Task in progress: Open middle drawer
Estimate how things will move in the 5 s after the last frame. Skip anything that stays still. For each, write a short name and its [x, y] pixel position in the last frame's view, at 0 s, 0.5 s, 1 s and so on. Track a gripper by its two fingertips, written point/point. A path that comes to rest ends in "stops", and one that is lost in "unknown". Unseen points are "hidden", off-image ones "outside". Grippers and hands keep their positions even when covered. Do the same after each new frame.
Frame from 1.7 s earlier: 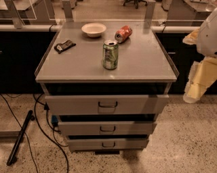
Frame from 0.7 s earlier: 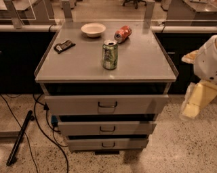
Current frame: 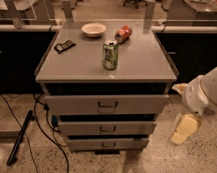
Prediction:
robot gripper: [173, 87]/[174, 144] [166, 92]/[165, 148] [159, 96]/[156, 152] [153, 98]/[148, 152] [149, 97]/[141, 146] [151, 101]/[143, 145] [151, 106]/[142, 147] [149, 112]/[142, 152] [146, 117]/[142, 156] [144, 121]/[142, 159] [141, 122]/[142, 159]

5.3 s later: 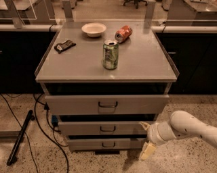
robot gripper: [140, 122]/[141, 159] [137, 121]/[140, 159] [135, 120]/[139, 158] [133, 118]/[137, 155] [133, 117]/[136, 153] [133, 116]/[136, 150] [134, 115]/[135, 147] [132, 114]/[132, 144] [131, 114]/[131, 142] [130, 118]/[129, 135] [130, 122]/[129, 134]

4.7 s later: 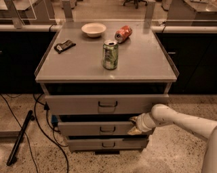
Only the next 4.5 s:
gray drawer with black handle: [107, 128] [107, 130] [107, 132] [107, 134] [107, 135] [107, 136] [107, 137] [108, 138] stops
robot gripper: [129, 119]/[128, 133] [130, 123]/[129, 134] [131, 127]/[130, 134] [131, 128]/[130, 136] [131, 130]/[131, 137] [131, 133]/[131, 140] [131, 135]/[132, 142] [132, 137]/[132, 143] [132, 138]/[133, 144] [132, 139]/[133, 145]

